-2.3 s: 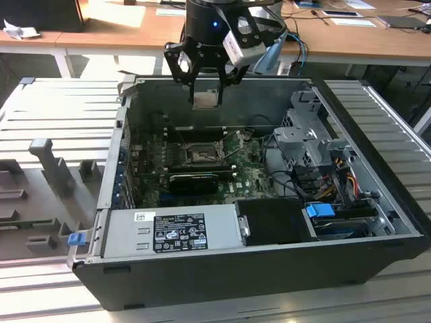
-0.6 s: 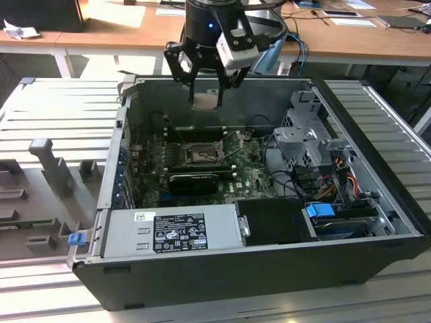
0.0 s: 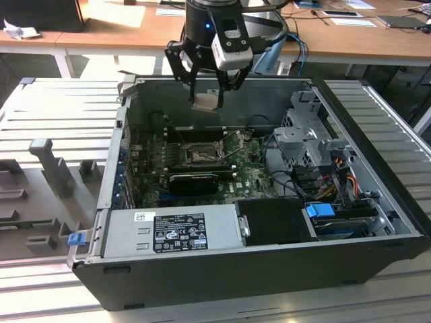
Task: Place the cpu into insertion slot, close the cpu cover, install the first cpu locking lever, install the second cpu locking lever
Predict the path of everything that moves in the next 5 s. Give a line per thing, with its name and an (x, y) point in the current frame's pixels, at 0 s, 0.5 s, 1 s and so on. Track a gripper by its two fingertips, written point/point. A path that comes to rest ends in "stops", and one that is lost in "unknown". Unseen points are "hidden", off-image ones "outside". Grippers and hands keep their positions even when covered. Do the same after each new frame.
gripper: (219, 106)/(196, 102) (219, 107)/(197, 102) (219, 108)/(198, 101) (220, 108)/(199, 101) (220, 109)/(199, 101) (220, 109)/(200, 101) (220, 110)/(201, 101) (220, 111)/(203, 101) stops

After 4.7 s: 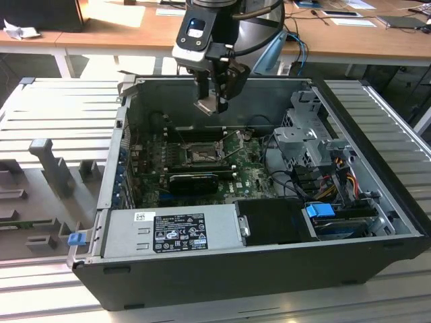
silver square CPU: (211, 104) (211, 104) (211, 105) (211, 107) (212, 107) (212, 108) (212, 109) (212, 110) stops
gripper: (220, 112)/(205, 100) (220, 112)/(205, 100) (220, 113)/(206, 101) (220, 115)/(207, 102) (219, 116)/(207, 103) (219, 117)/(208, 103) (219, 119)/(208, 105) stops

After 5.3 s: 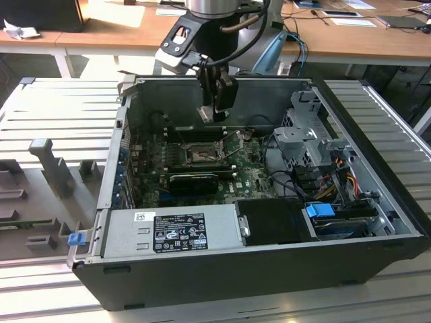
silver square CPU: (213, 113) (213, 113) (213, 114) (213, 115) (213, 116) (213, 117) (213, 118) (213, 120) (213, 123) (213, 125) (213, 127)
gripper: (218, 121)/(210, 108) (218, 122)/(210, 108) (217, 122)/(210, 108) (217, 123)/(211, 109) (217, 123)/(211, 109) (217, 123)/(212, 109) (216, 126)/(212, 111) (216, 129)/(211, 114) (216, 131)/(211, 117) (215, 133)/(212, 119) (215, 136)/(211, 122)

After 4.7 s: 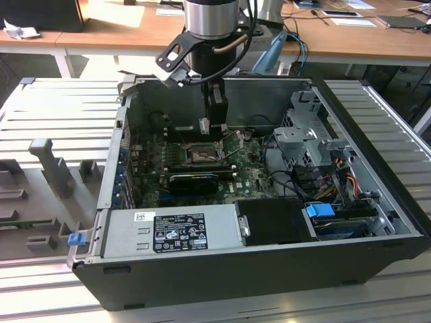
silver square CPU: (213, 126) (213, 128) (213, 130) (213, 131) (213, 132) (213, 132) (212, 134) (212, 135) (212, 136) stops
gripper: (215, 135)/(212, 120) (215, 137)/(211, 122) (214, 138)/(211, 124) (214, 139)/(211, 125) (214, 141)/(211, 126) (214, 141)/(211, 127) (214, 142)/(211, 128) (214, 144)/(211, 129) (213, 146)/(211, 131) stops

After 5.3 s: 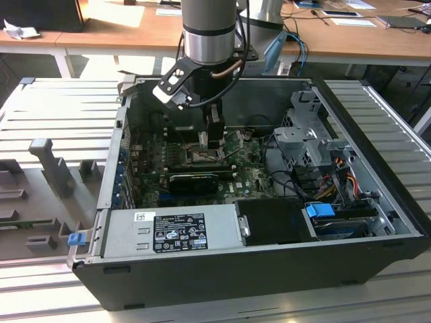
silver square CPU: (211, 139) (211, 142) (211, 145) (211, 145) (211, 144) (210, 144) (210, 145) stops

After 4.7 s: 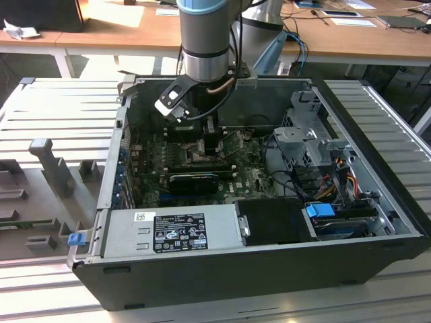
gripper: (210, 155)/(208, 141) (210, 155)/(208, 142) (209, 156)/(207, 142) (208, 157)/(206, 143) (207, 158)/(205, 145) (206, 160)/(204, 146) stops

